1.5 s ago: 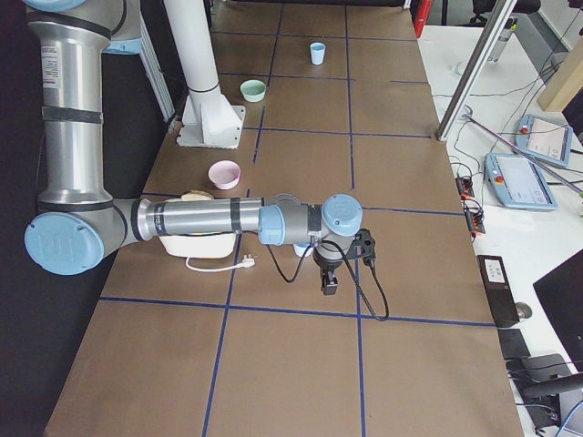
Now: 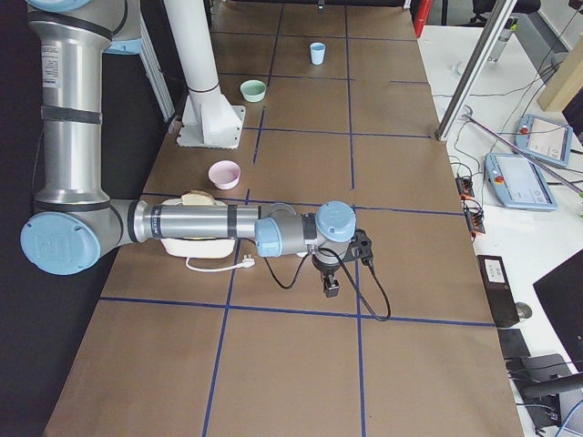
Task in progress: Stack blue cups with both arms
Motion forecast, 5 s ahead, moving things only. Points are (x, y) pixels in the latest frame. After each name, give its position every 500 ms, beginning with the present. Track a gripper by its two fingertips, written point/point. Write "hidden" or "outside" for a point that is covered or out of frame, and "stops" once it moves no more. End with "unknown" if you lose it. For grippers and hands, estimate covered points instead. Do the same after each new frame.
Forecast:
light blue cup: (317, 53) (317, 53) (317, 53) (316, 53) (315, 55) (309, 82) (307, 101) (309, 109) (311, 117) (316, 122) (321, 124)
robot's left gripper: (319, 10)/(318, 16) (315, 30)/(316, 37) (314, 37)/(315, 45) (312, 45)/(313, 52) (313, 52)/(313, 53) (313, 75)/(313, 75) (299, 103)/(299, 104) (302, 115)/(303, 115) (307, 117)/(307, 118) (314, 120)/(314, 121) (317, 121)/(317, 122)
robot's right gripper: (320, 261)/(327, 291) (317, 263)/(324, 293) (316, 262)/(323, 292) (316, 263)/(322, 293) (313, 264)/(320, 294) (312, 264)/(318, 293) (310, 264)/(316, 294) (310, 264)/(316, 294) (310, 264)/(316, 294) stops

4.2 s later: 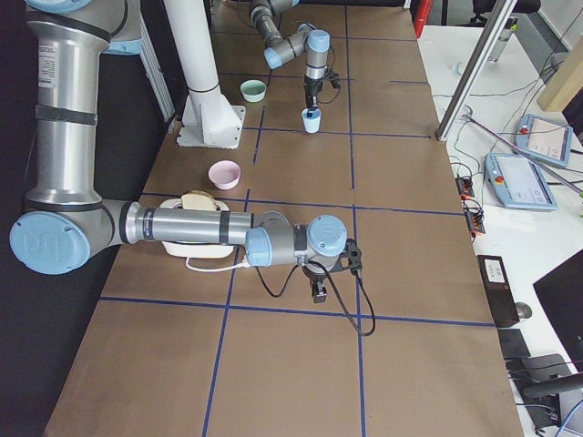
light blue cup: (312, 120) (320, 123) stops
light blue cup: hidden hidden hidden (302, 243) (302, 243) (302, 243) (304, 241) (307, 236) (310, 230) (317, 169) (323, 109)
robot's left gripper: (310, 118)/(310, 118) (316, 121)/(316, 121) (317, 122)/(318, 122) (318, 116)/(320, 122) (316, 85)/(320, 93) (316, 75)/(320, 82) (316, 75)/(320, 82) (316, 75)/(320, 82) (316, 69)/(319, 76) (313, 62)/(314, 69) (313, 63)/(313, 70)
robot's right gripper: (310, 265)/(315, 295) (308, 266)/(314, 296) (307, 267)/(312, 297) (314, 251)/(318, 280) (312, 225)/(314, 252) (310, 229)/(312, 254) (308, 239)/(310, 263) (307, 245)/(308, 261) (315, 226)/(315, 227) (324, 141)/(324, 142) (321, 114)/(321, 114)

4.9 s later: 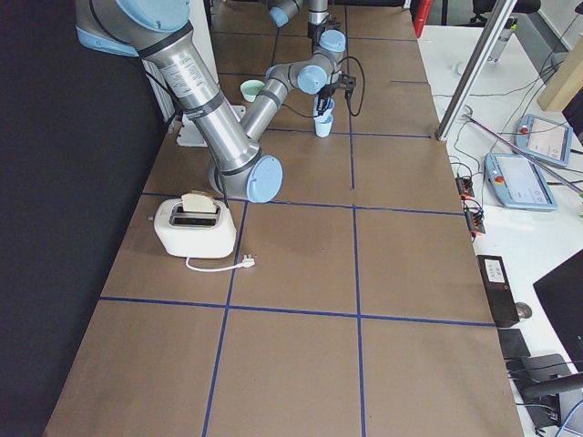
light blue cup: (323, 109) (324, 109) (324, 108) (324, 112) (324, 117) (323, 121) hidden hidden hidden (323, 121) (323, 121)
robot's left gripper: (313, 63)/(313, 70) (313, 63)/(313, 70) (313, 63)/(313, 71) (313, 63)/(314, 71) (313, 63)/(313, 71) (315, 54)/(312, 62) (325, 31)/(320, 39) (331, 2)/(325, 9) outside/(322, 1) outside outside
robot's right gripper: (321, 115)/(321, 116) (323, 112)/(322, 113) (322, 113)/(322, 113) (325, 113)/(325, 113) (325, 111)/(323, 118) (331, 112)/(327, 129) (333, 151)/(333, 170) (330, 206)/(336, 230) (323, 250)/(332, 278) (318, 259)/(327, 289) (319, 262)/(327, 292)

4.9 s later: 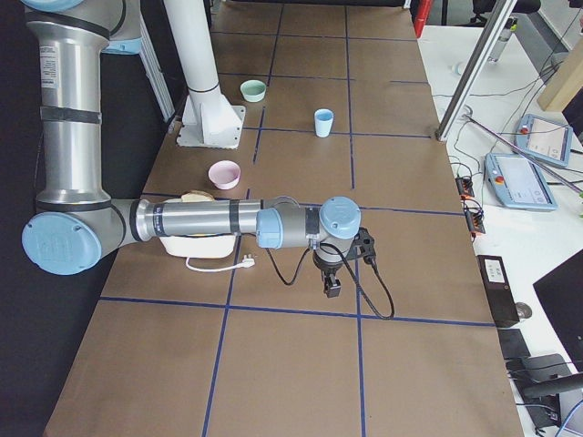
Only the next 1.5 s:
robot's right gripper: (319, 261)/(327, 291) (311, 265)/(318, 295) (309, 266)/(316, 297) (308, 269)/(314, 300)

